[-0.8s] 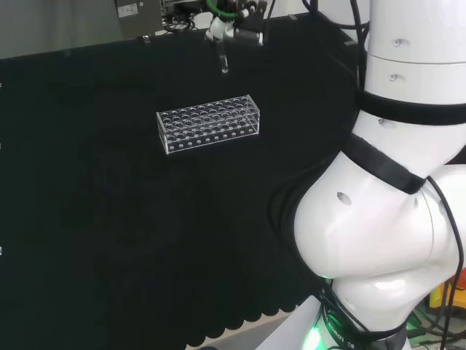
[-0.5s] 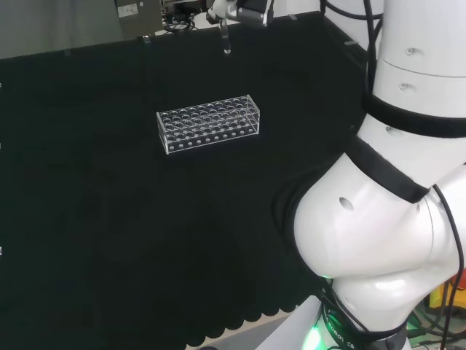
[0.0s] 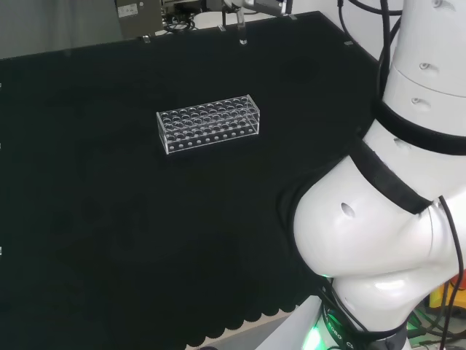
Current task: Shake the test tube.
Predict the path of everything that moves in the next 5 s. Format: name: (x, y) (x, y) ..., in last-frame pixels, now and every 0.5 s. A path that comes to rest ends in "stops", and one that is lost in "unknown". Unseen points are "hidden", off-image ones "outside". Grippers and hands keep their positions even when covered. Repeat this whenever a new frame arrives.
clear glass test tube: (241, 26) (277, 18) (314, 20) (330, 24) (258, 34) (186, 44) (226, 43) (266, 41) (297, 40) (301, 42) (249, 47)
robot's hand: (233, 4) outside outside outside (230, 4) (173, 24) (178, 16) (251, 19) (290, 18) (303, 18) (263, 12)

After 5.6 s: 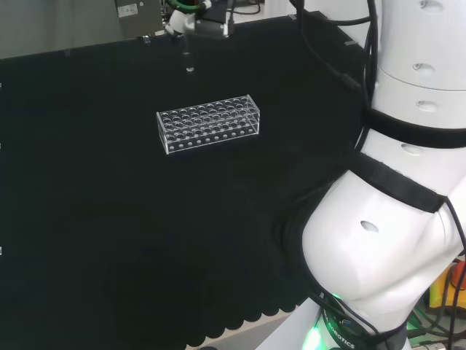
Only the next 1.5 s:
clear glass test tube: (187, 53) (214, 48) (259, 49) (293, 46)
robot's hand: (175, 32) (197, 27) (247, 27) (291, 24)

